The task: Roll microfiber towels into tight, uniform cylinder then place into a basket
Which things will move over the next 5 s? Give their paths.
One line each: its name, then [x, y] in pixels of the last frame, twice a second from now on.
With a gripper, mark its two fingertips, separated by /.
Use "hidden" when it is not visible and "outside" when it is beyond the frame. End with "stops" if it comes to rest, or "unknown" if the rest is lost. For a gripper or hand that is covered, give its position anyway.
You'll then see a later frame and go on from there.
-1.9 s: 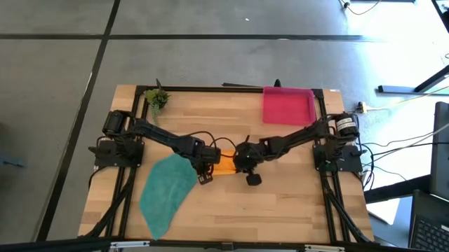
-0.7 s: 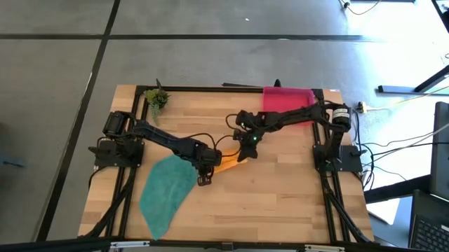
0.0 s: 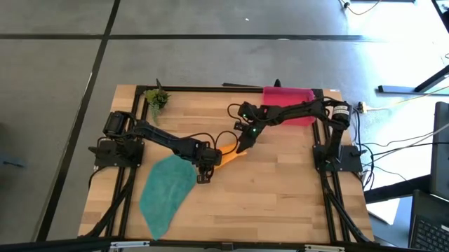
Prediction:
robot's left gripper: [208, 168]/[208, 169] [206, 170]/[206, 170] [206, 170]/[206, 171] [206, 169]/[206, 170] [207, 168]/[207, 168] [211, 166]/[211, 167] [214, 159]/[214, 159] [209, 151]/[209, 151] [207, 153]/[207, 153] stops

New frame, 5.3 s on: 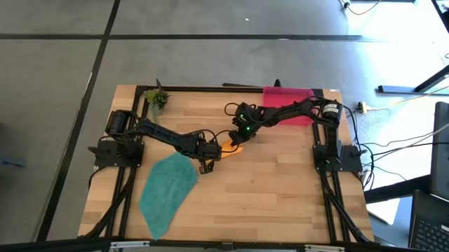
robot's left gripper: [206, 155]/[206, 155] [206, 155]/[206, 155] [206, 155]/[206, 155] [206, 155]/[206, 155] [206, 155]/[206, 155] [207, 154]/[207, 154] [208, 155]/[208, 155] [208, 155]/[208, 155] [208, 154]/[208, 154] [213, 154]/[213, 154] [220, 154]/[220, 154]
robot's right gripper: [232, 147]/[233, 147] [232, 147]/[233, 146] [233, 142]/[234, 141] [235, 140]/[237, 140] [242, 134]/[243, 130] [242, 151]/[241, 146] [241, 151]/[241, 146] [241, 146]/[240, 141] [242, 157]/[240, 152] [241, 154]/[239, 148] [244, 160]/[242, 154]

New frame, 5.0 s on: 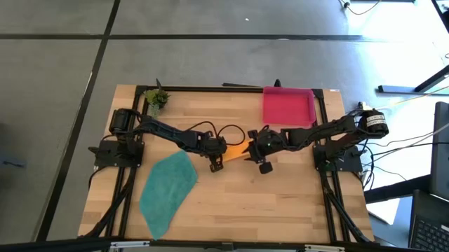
robot's right gripper: [244, 160]/[242, 154] [245, 155]/[244, 149] [245, 155]/[243, 149] [244, 156]/[242, 150] [245, 159]/[242, 147] [242, 160]/[238, 143] [240, 160]/[237, 144] [240, 160]/[237, 144] [239, 157]/[238, 146] [239, 152]/[238, 150] [238, 152]/[238, 150]

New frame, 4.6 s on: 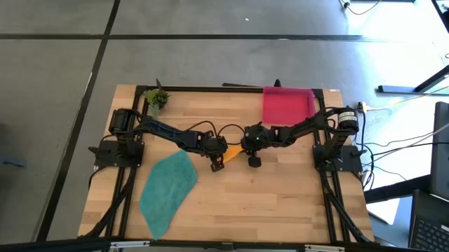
orange microfiber towel: [232, 151] [232, 151] [232, 151] [233, 151] [241, 125] [261, 103] [278, 97] stops
robot's left gripper: [222, 153]/[222, 153] [223, 152]/[223, 152] [222, 152]/[223, 153] [221, 148]/[222, 151] [216, 141]/[217, 146] stops
robot's right gripper: [239, 151]/[239, 150] [238, 151]/[238, 150] [238, 151]/[238, 150] [238, 151]/[237, 149] [242, 126]/[243, 124] [269, 103]/[269, 102] [284, 100]/[285, 99] [286, 101]/[287, 100] [281, 97]/[282, 96] stops

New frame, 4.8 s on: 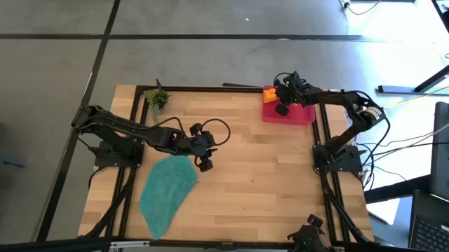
robot's right gripper: [281, 97]/[282, 95] [282, 98]/[286, 92] [282, 98]/[288, 91] [281, 102]/[287, 94] [281, 100]/[287, 93] [280, 102]/[286, 94] [280, 101]/[284, 96] [282, 103]/[289, 95] [286, 98]/[293, 90] [283, 99]/[289, 90] [283, 101]/[288, 91]

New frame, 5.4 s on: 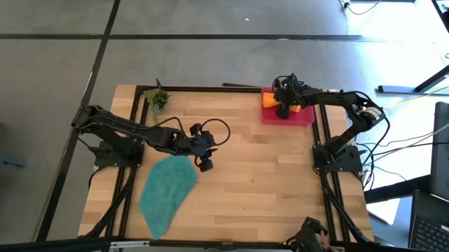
teal microfiber towel: [167, 191] [167, 191] [167, 191] [167, 191] [167, 191] [167, 191] [169, 188] [172, 184] [180, 172] [184, 165] [184, 165]
robot's left gripper: [216, 144]/[217, 149] [216, 144]/[217, 149] [216, 144]/[217, 149] [216, 144]/[217, 149] [216, 144]/[217, 149] [201, 154]/[203, 158] [180, 176]/[183, 179] [179, 173]/[182, 176] [194, 153]/[196, 156] [203, 148]/[205, 151] [190, 153]/[192, 157]
robot's right gripper: [278, 105]/[283, 95] [278, 103]/[282, 93] [279, 101]/[283, 91] [280, 103]/[285, 93] [270, 112]/[273, 103] [261, 126]/[262, 115] [253, 153]/[250, 140] [252, 159]/[249, 145] stops

